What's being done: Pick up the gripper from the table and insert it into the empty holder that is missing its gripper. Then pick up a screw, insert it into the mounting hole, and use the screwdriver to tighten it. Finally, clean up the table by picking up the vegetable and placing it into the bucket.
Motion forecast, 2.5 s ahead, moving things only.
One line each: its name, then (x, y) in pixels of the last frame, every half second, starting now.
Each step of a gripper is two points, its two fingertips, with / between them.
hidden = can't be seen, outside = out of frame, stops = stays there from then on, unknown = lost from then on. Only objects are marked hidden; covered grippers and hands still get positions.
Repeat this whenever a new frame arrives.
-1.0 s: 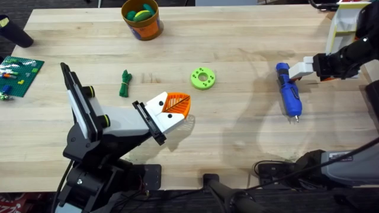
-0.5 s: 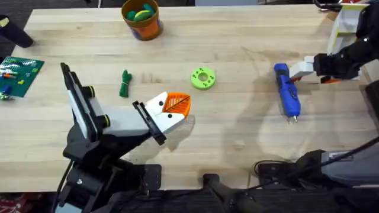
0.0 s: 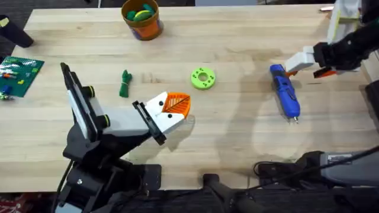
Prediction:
robot's right gripper: (289, 75)/(316, 76) (277, 73)/(304, 66) (276, 79)/(302, 71) (273, 80)/(298, 73) (268, 86)/(292, 79) (268, 86)/(292, 80)

